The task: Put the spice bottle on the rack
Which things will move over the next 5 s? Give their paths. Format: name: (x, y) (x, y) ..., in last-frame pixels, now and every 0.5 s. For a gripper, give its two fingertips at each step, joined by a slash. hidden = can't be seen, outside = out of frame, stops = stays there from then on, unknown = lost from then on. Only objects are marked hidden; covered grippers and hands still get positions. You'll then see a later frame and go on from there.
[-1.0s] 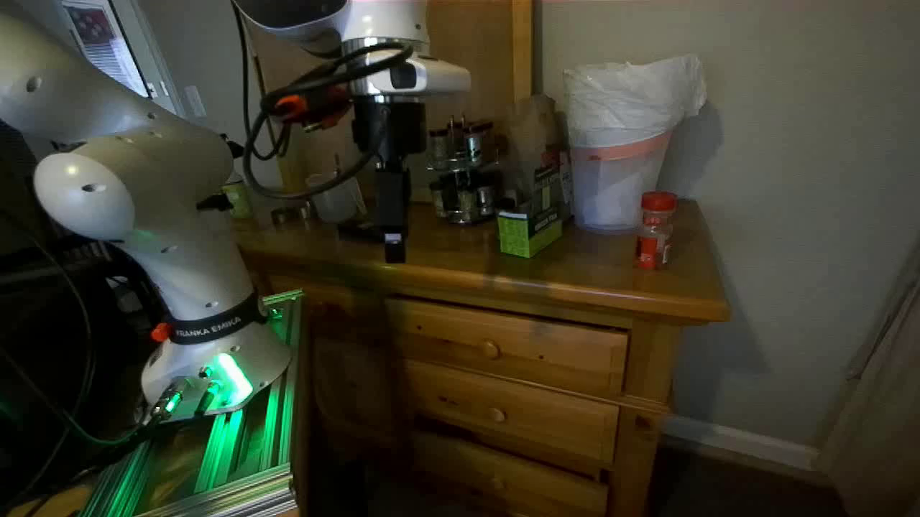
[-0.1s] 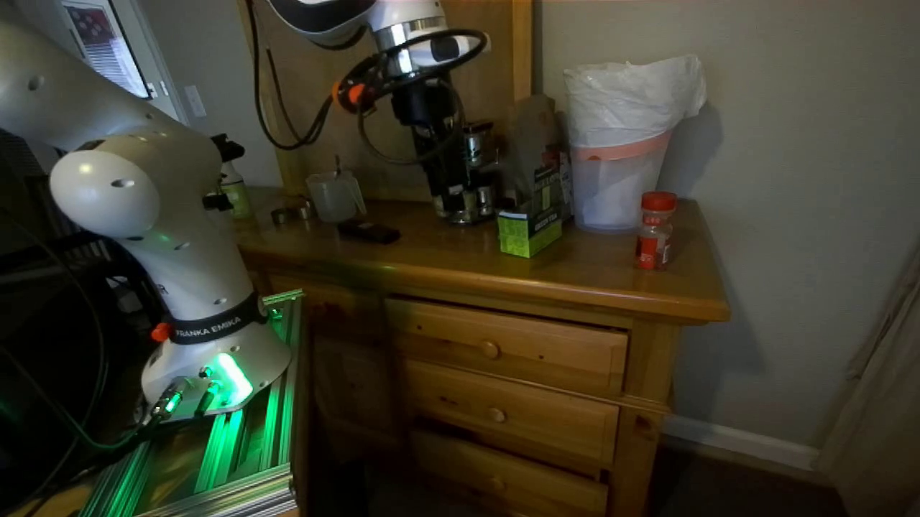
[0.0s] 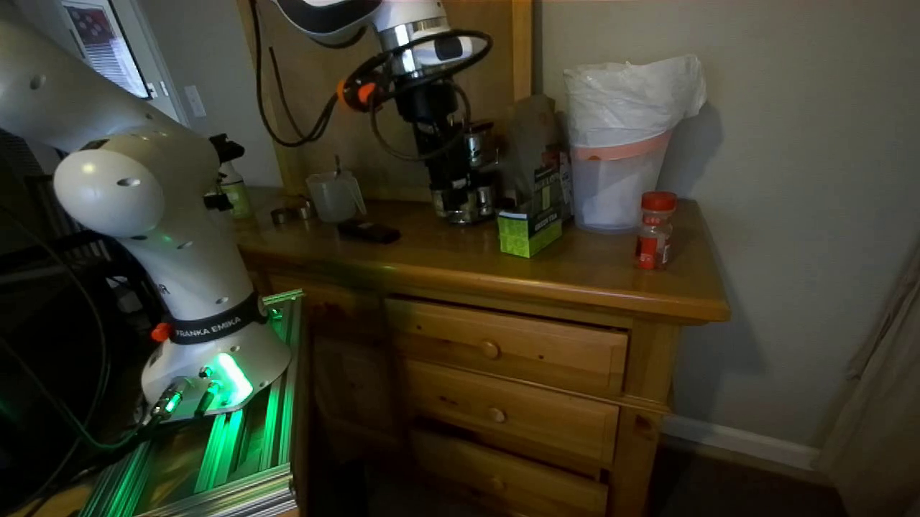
small glass spice bottle with silver lid: (507, 217) (507, 217) (507, 217) (507, 217) (507, 217) (507, 217) (508, 217) (508, 216) (488, 200) (444, 165) (415, 124)
gripper: (462, 203)/(443, 190) (486, 171)/(459, 164) (486, 173)/(458, 166) (494, 186)/(463, 181) (513, 197)/(481, 196) (516, 202)/(488, 201) (513, 207)/(493, 205) (515, 209)/(498, 208) (504, 193)/(487, 191) (457, 152)/(439, 150) (428, 108)/(409, 111)

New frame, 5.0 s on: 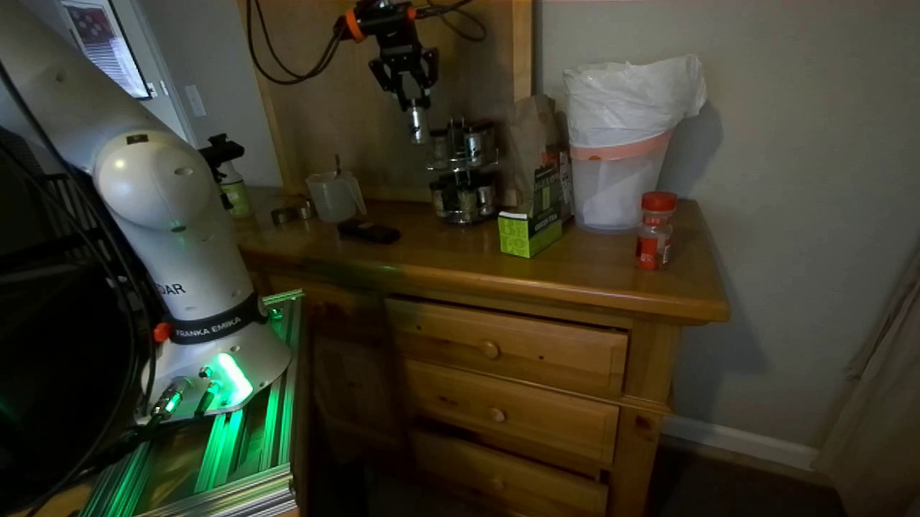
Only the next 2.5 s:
small glass spice bottle with silver lid: (415, 124) (423, 106) (410, 101) (414, 111) (419, 121) (427, 130)
gripper: (428, 108)/(409, 111) (435, 91)/(416, 96) (420, 84)/(401, 88) (424, 96)/(405, 99) (423, 107)/(405, 112) (437, 117)/(419, 124)

